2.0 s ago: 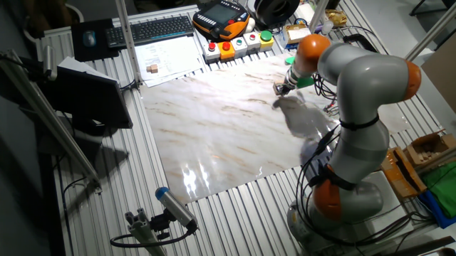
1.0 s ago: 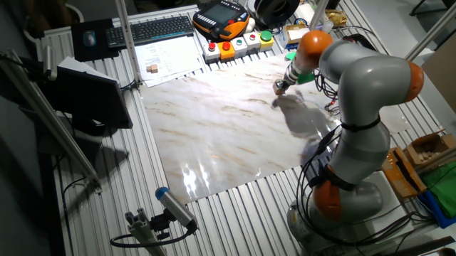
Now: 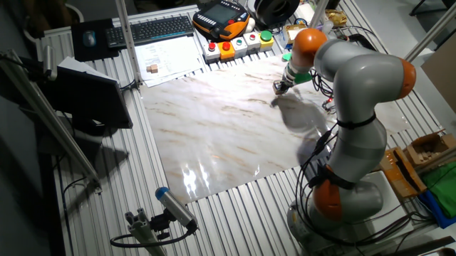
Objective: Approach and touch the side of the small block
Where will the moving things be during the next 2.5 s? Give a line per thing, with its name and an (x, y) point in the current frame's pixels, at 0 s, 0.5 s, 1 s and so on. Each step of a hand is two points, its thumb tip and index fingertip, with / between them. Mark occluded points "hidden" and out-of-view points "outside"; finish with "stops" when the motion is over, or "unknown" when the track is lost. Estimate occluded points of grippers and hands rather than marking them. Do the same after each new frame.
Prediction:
human hand: outside outside outside outside (158, 10)/(159, 16) (174, 11)/(175, 18)

